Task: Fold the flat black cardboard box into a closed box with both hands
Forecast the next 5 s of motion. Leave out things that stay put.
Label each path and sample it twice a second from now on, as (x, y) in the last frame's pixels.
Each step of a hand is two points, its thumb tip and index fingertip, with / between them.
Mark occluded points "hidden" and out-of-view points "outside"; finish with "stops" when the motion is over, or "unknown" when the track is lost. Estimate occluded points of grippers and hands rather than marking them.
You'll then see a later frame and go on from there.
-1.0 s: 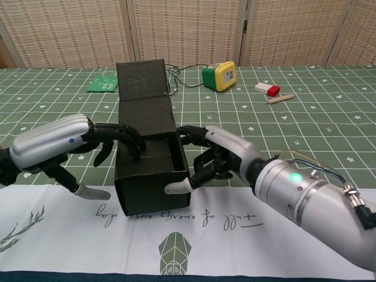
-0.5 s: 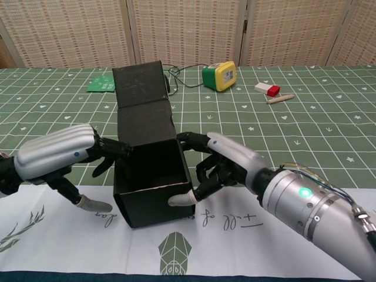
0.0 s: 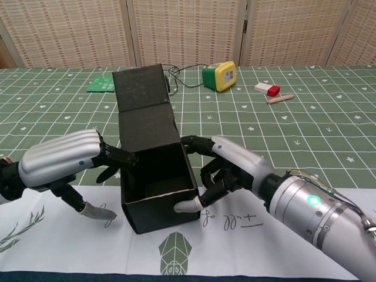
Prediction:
black cardboard box: (155, 160) (156, 155) (155, 151) (154, 148) (157, 150) (158, 149) (158, 149) (158, 149) (158, 148) (159, 146) (159, 123)
left robot hand: (115, 216)/(136, 168) (111, 212)/(134, 168) (100, 192)/(125, 140) (86, 162)/(112, 93) (82, 151)/(101, 73) (77, 180)/(103, 111) (98, 202)/(120, 139) (120, 203)/(134, 142) (131, 200)/(135, 141) (138, 195)/(136, 141) (132, 178)/(134, 117)
right robot hand: (175, 208)/(179, 141) (173, 205)/(180, 139) (172, 200)/(179, 135) (172, 194)/(176, 130) (201, 190)/(201, 120) (241, 118)/(237, 41) (262, 91)/(259, 12) (271, 91)/(268, 13) (275, 92)/(273, 22) (274, 92)/(276, 36) (234, 60)/(233, 57)

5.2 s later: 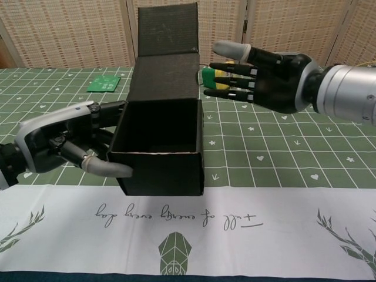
black cardboard box: (162, 115) (166, 109) (150, 125) (137, 150) (148, 153) (155, 155) (155, 165) (154, 163) (152, 161) (150, 158) (153, 157)
left robot hand: (132, 172)/(135, 108) (136, 171)/(140, 108) (128, 165)/(129, 107) (119, 162)/(122, 107) (126, 164)/(126, 110) (135, 173)/(132, 120) (129, 187)/(133, 128) (103, 180)/(115, 122) (87, 172)/(99, 117) (81, 164)/(92, 111) (61, 145)/(71, 88)
right robot hand: (213, 47)/(210, 65) (167, 25)/(175, 53) (171, 97)/(136, 44) (180, 180)/(99, 69) (168, 174)/(100, 83) (163, 170)/(112, 97) (164, 177)/(117, 107) (168, 176)/(124, 119) (167, 171)/(136, 136) (164, 165)/(146, 144) (213, 130)/(191, 89)

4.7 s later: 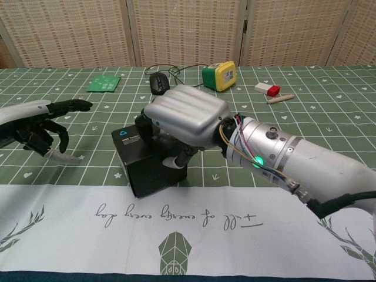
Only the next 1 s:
left robot hand: (79, 161)/(90, 109) (49, 135)/(58, 73) outside
right robot hand: (163, 162)/(148, 144) (247, 109)/(220, 52) outside

